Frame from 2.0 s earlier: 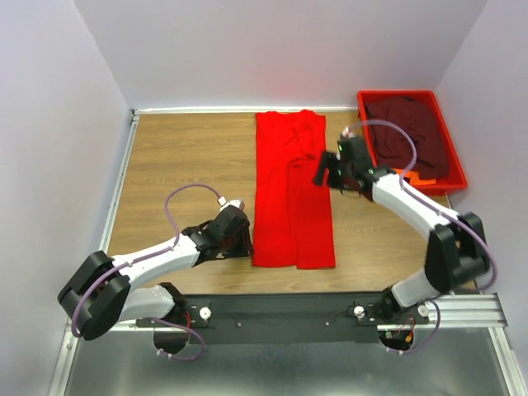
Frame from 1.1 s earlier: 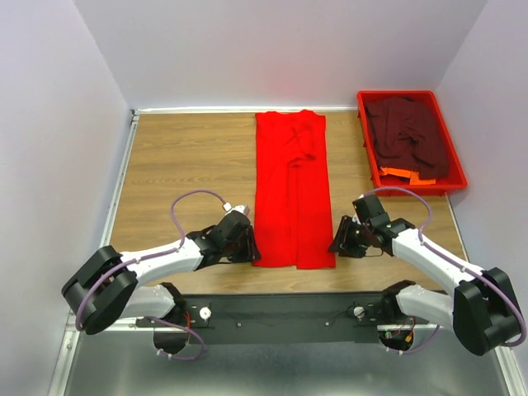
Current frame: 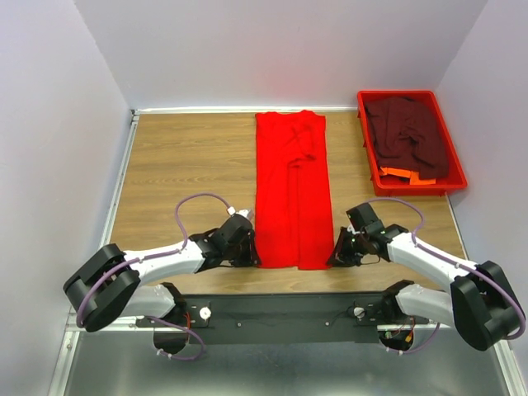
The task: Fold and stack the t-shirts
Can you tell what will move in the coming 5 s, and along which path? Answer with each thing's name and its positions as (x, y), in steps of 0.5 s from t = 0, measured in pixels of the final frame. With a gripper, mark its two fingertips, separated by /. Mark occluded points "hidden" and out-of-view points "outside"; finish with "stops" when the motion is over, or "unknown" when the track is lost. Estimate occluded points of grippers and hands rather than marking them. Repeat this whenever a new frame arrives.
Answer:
bright red t-shirt: (293, 191) (291, 200) (290, 188) (291, 176) (292, 170) (292, 169) (292, 168) (292, 168) (292, 168) (292, 168) (286, 184)
robot's left gripper: (260, 262)/(260, 262) (260, 276)/(260, 276) (265, 231)/(265, 231) (264, 197)/(264, 197) (267, 179)/(267, 179) (267, 169)/(267, 169) (253, 165)/(262, 163) (270, 171)/(270, 171) (276, 163)/(276, 163) (274, 169)/(274, 169) (266, 185)/(266, 185)
robot's right gripper: (328, 263)/(328, 263) (320, 274)/(320, 274) (314, 227)/(314, 227) (312, 196)/(312, 196) (318, 177)/(318, 177) (318, 168)/(318, 168) (313, 158)/(327, 163) (306, 159)/(312, 160) (301, 163)/(307, 165) (301, 164)/(307, 165) (297, 180)/(303, 181)

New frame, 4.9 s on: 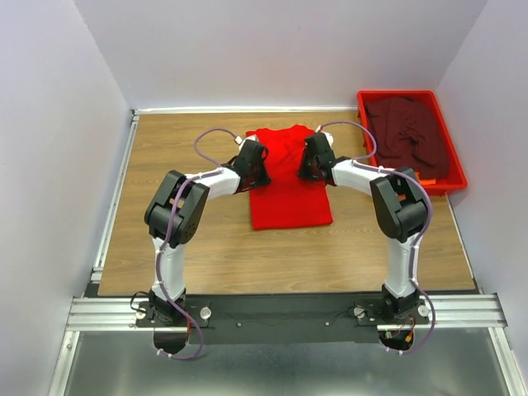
bright red t-shirt: (287, 179) (280, 205) stops
robot's left gripper: (268, 181)/(268, 181) (259, 207)/(259, 207) (259, 204)/(259, 204) (260, 204)/(260, 204) (259, 206)/(259, 206) (252, 200)/(252, 200) (248, 202)/(248, 202) (238, 195)/(243, 194) (235, 220)/(241, 219) (258, 240)/(259, 240) (254, 252)/(256, 252)
robot's right gripper: (298, 174)/(304, 176) (293, 201)/(299, 202) (295, 191)/(304, 192) (309, 204)/(313, 204) (315, 208)/(318, 208) (316, 204)/(319, 204) (316, 205)/(319, 206) (314, 204)/(323, 205) (310, 220)/(313, 220) (314, 257)/(316, 257) (319, 264)/(321, 264)

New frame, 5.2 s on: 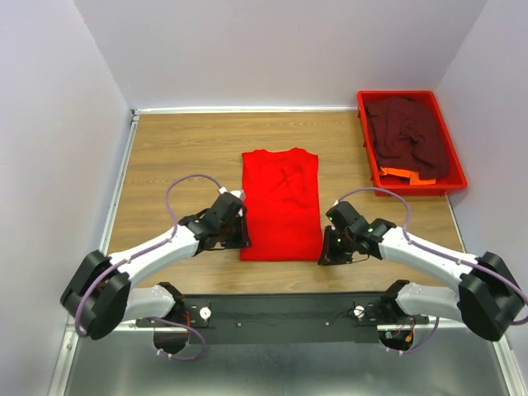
bright red t-shirt: (280, 205) (280, 205) (280, 206) (280, 206) (281, 207) (283, 212) (285, 216) (283, 208) (283, 201) (285, 197) (286, 186)
robot's left gripper: (247, 244)/(250, 244) (241, 255)/(242, 255) (241, 257)/(245, 256) (238, 260)/(246, 258) (245, 257)/(247, 257) (245, 253)/(245, 253) (245, 256)/(245, 256) (247, 223)/(247, 223) (249, 200)/(249, 200) (251, 176)/(251, 176) (258, 160)/(258, 160)
robot's right gripper: (319, 262)/(322, 262) (318, 249)/(321, 249) (320, 256)/(327, 258) (317, 257)/(327, 259) (315, 254)/(321, 255) (318, 254)/(318, 254) (325, 256)/(325, 256) (325, 227)/(325, 227) (326, 204)/(326, 204) (323, 183)/(323, 183) (318, 159)/(318, 159)

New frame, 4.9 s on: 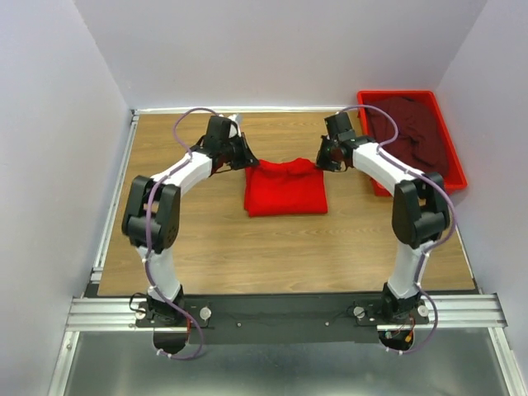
bright red t-shirt: (285, 188) (290, 179) (290, 179) (290, 177) (291, 177) (291, 177) (291, 177) (291, 178) (272, 182) (201, 197) (157, 216)
robot's left gripper: (258, 162)/(258, 162) (238, 147)/(249, 142) (269, 150)/(269, 150) (256, 157)/(256, 157) (243, 148)/(251, 145) (236, 171)/(251, 166) (252, 182)/(264, 178) (261, 182)/(265, 181) (244, 185)/(244, 185) (171, 214)/(171, 214) (136, 240)/(136, 240)
robot's right gripper: (317, 167)/(317, 167) (315, 146)/(332, 152) (307, 154)/(311, 155) (305, 150)/(310, 152) (303, 148)/(313, 151) (311, 144)/(323, 148) (317, 155)/(329, 160) (317, 151)/(329, 156) (306, 163)/(317, 167) (304, 168)/(316, 172) (300, 176)/(311, 179)

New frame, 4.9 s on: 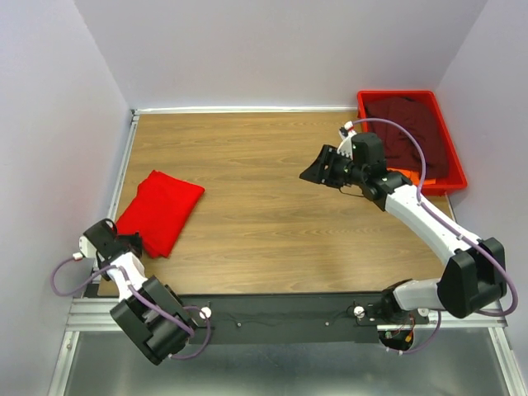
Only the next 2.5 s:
bright red t-shirt: (158, 215) (149, 224) stops
robot's left gripper: (139, 238)/(139, 238) (128, 249)/(128, 249) (131, 251)/(131, 251) (135, 261)/(131, 236) (102, 241)/(102, 212) (153, 160)/(169, 138)

